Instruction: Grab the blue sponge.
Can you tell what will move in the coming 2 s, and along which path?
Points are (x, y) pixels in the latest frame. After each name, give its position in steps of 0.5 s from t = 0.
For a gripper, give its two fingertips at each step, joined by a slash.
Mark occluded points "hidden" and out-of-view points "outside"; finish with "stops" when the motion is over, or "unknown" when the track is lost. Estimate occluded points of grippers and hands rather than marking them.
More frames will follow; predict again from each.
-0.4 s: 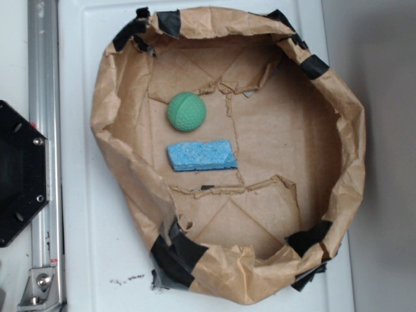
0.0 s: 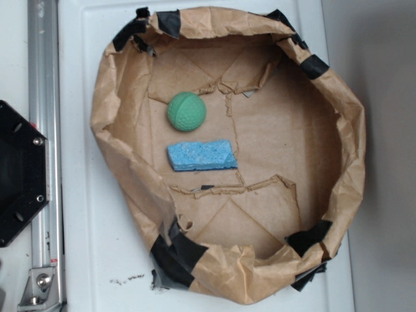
black robot gripper: outside (135, 112)/(188, 112) (164, 124)/(222, 129) (178, 133)/(239, 149) (170, 141)/(235, 152)

